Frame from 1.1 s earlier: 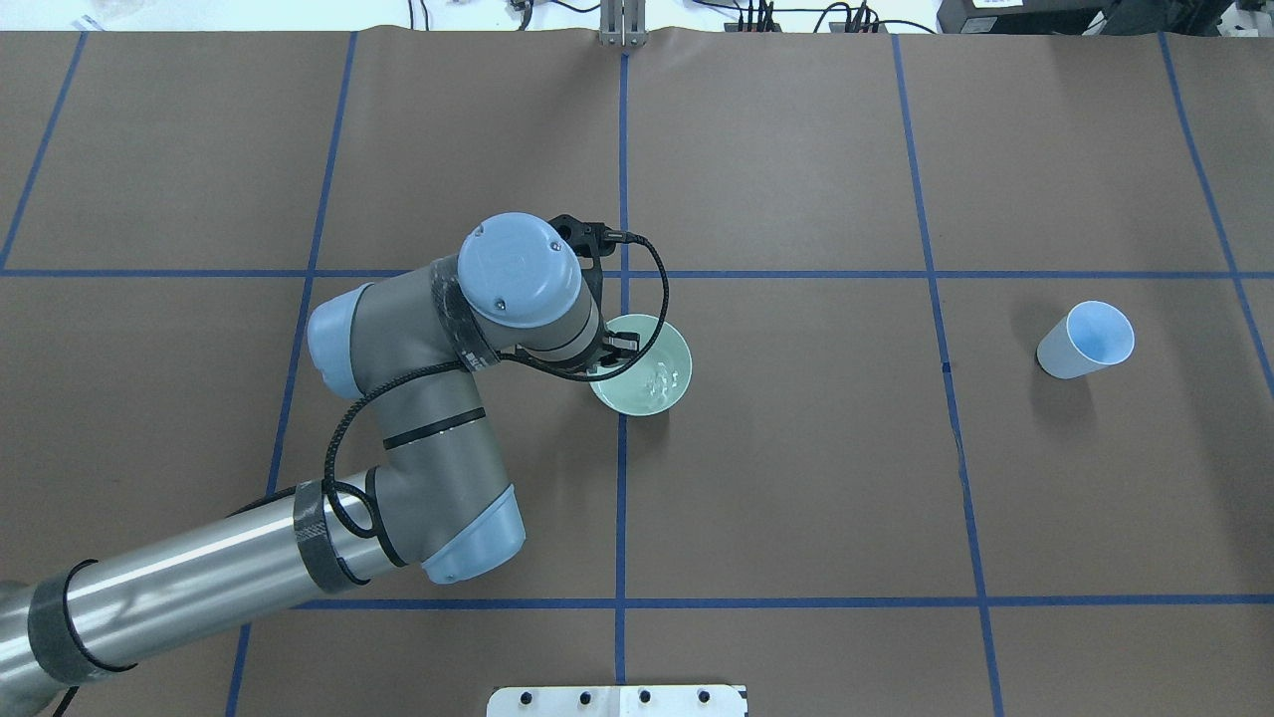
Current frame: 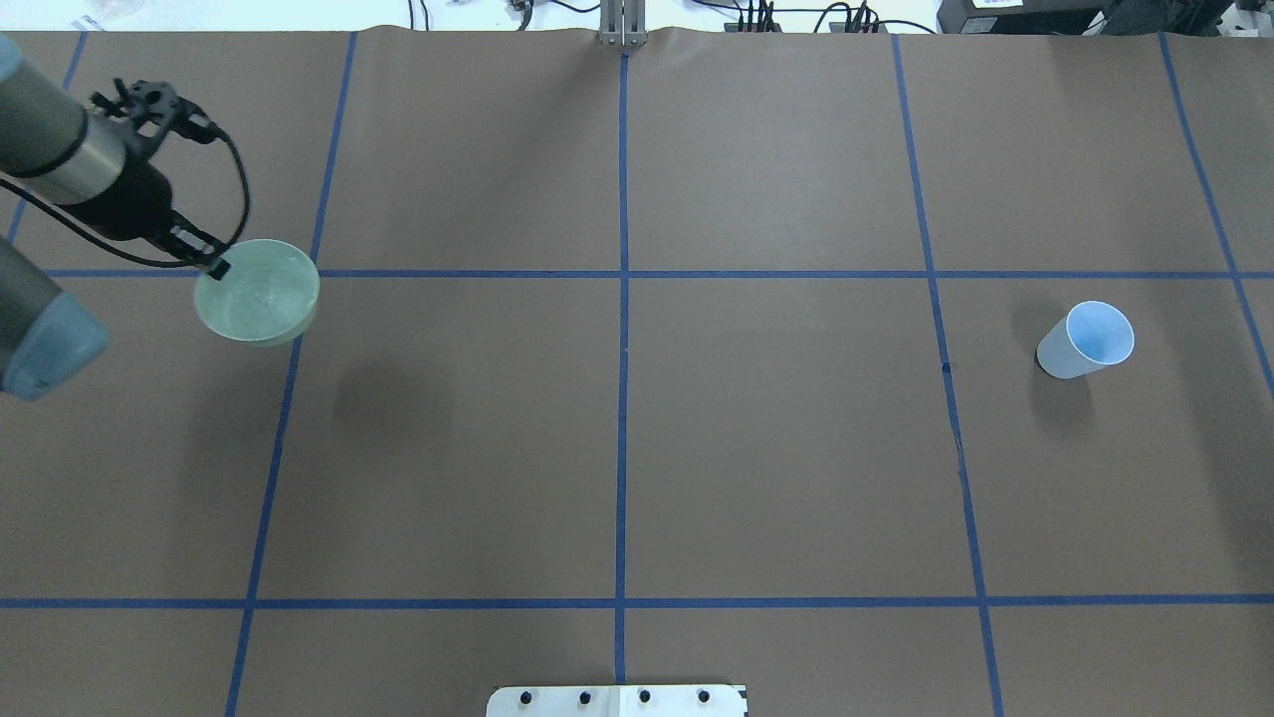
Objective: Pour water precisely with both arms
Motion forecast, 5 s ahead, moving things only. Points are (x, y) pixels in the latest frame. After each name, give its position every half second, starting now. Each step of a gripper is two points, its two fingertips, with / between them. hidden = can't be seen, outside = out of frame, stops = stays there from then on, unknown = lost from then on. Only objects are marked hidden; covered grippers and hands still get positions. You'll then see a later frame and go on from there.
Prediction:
pale green bowl: (257, 293) (127, 302) (66, 323) (66, 337) stops
robot's left gripper: (226, 272)/(228, 273) (98, 277)/(99, 277) (39, 299)/(40, 300) (17, 306)/(30, 319) outside outside outside outside outside outside outside

